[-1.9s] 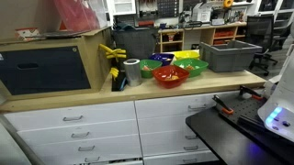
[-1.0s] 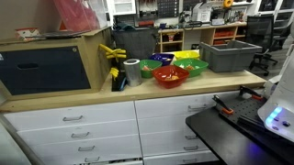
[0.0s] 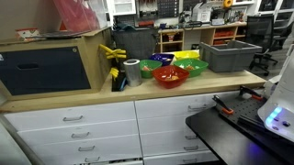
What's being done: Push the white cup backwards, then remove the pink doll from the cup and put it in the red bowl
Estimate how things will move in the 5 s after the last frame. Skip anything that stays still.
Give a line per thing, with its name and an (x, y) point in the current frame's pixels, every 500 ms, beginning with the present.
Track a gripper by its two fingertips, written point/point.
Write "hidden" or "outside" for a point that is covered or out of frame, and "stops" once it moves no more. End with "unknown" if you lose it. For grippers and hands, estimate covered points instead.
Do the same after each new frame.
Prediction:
gripper: outside (219, 17)/(207, 18) (213, 29)/(202, 31) (227, 24)/(214, 26) (232, 31)/(220, 34) (234, 33)/(221, 37) (234, 34)/(221, 37) (232, 39)/(220, 42) (231, 48)/(218, 52) (229, 50)/(217, 54) (228, 52)/(215, 55)

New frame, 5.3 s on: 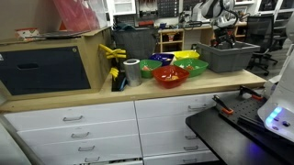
gripper: (232, 50)/(218, 53) (237, 48)/(223, 52) (237, 53)/(223, 56) (232, 55)/(220, 58) (228, 57)/(223, 58) (226, 58)/(225, 58) (223, 56)/(222, 56) (223, 55)/(222, 55) (224, 51)/(223, 52) (219, 52)/(218, 52) (214, 51)/(213, 51)

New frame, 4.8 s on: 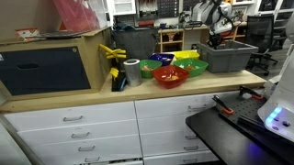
pink bunny doll: hidden hidden hidden hidden hidden hidden hidden (203, 42) (190, 39) (186, 39) (187, 45)
gripper: (215, 51)/(215, 51) (215, 51)/(211, 51) (215, 49)/(206, 51) (212, 50)/(207, 52) (209, 51)/(209, 51) (209, 50)/(209, 50) (208, 43)/(208, 43) (202, 35)/(202, 35) (192, 31)/(192, 31) (188, 30)/(188, 30) (186, 37)/(186, 37)

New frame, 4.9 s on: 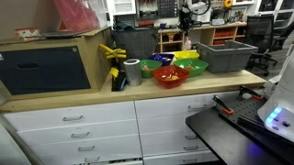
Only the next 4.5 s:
pink bunny doll: (187, 45) (184, 47) (184, 43) (188, 43) (183, 47) (174, 54) (168, 64) (163, 76) (162, 78) (162, 78)
gripper: (186, 36)/(186, 36) (183, 40)/(183, 40) (184, 33)/(184, 33) (187, 30)/(187, 30) (181, 40)/(181, 40) (173, 44)/(172, 44) (166, 46)/(165, 46) (168, 38)/(162, 40) (189, 20)/(180, 23) (207, 12)/(196, 16)

